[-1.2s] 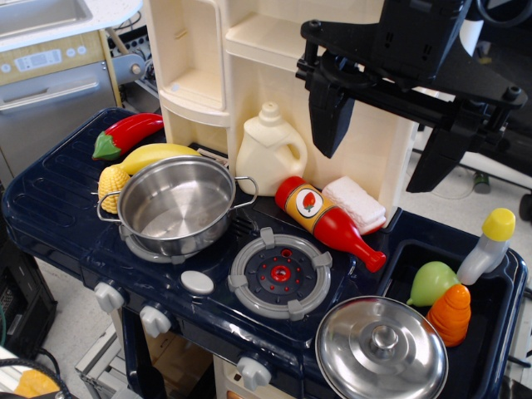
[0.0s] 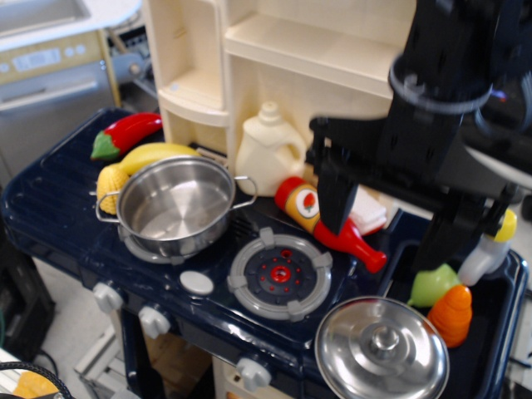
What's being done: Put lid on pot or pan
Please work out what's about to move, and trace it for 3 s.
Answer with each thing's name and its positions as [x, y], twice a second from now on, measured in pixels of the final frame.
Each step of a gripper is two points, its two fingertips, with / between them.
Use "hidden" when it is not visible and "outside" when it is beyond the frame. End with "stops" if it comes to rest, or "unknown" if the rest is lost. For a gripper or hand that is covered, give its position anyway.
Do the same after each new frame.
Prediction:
round steel lid: [382, 350] [383, 351] [384, 353] [354, 327] [302, 282] [249, 241] [195, 209]
black robot gripper: [334, 232]/[422, 269] [338, 278]/[421, 313] [342, 324]/[419, 357] [319, 315]/[381, 342] [278, 270]/[320, 288] [234, 229]/[259, 238] [180, 199]/[199, 208]

